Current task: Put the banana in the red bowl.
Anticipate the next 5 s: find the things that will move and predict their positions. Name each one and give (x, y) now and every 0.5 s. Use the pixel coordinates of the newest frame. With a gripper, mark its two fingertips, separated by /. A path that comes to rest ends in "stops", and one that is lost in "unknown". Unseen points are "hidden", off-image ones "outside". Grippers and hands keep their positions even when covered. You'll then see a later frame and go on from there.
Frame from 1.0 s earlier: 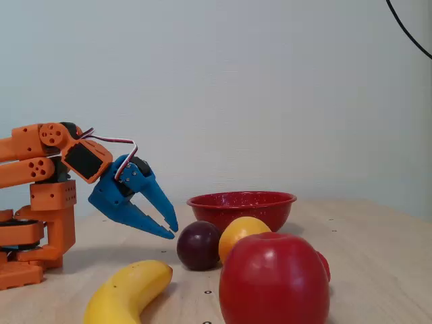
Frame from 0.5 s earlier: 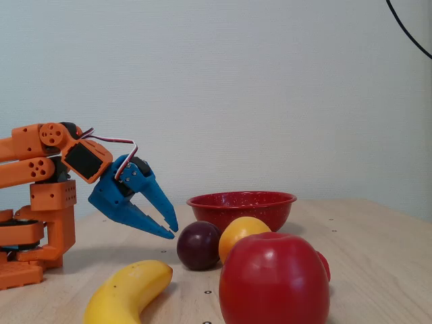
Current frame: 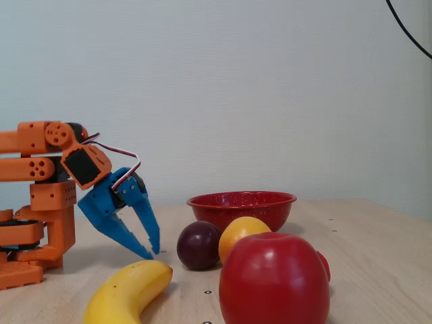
blue robot gripper: (152, 259)/(157, 253) (147, 236)/(154, 230) (141, 216)/(152, 211) (123, 227)/(159, 219) (76, 262)/(183, 230) (63, 297)/(198, 241) (65, 315)/(204, 250) (66, 323)/(202, 271) (67, 323)/(197, 283) (67, 323)/(180, 297) (66, 323)/(164, 309)

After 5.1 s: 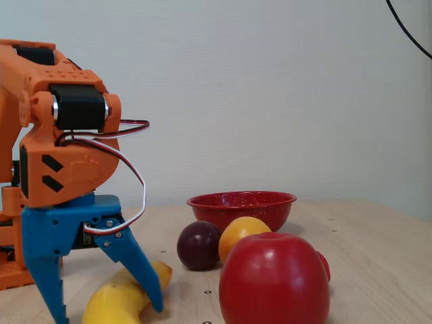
yellow banana: (122, 301) (109, 303) (147, 235) (199, 149) (231, 107) (234, 131) (239, 167) (236, 188) (232, 195) stops
blue robot gripper: (66, 323)/(161, 311) (72, 323)/(140, 312) (113, 263)/(169, 251) (162, 187)/(209, 175) (197, 147)/(231, 132) (209, 159)/(225, 137) (220, 193)/(232, 167) (224, 201)/(242, 174) (232, 167)/(242, 152) (224, 164)/(228, 158) (203, 195)/(206, 189)

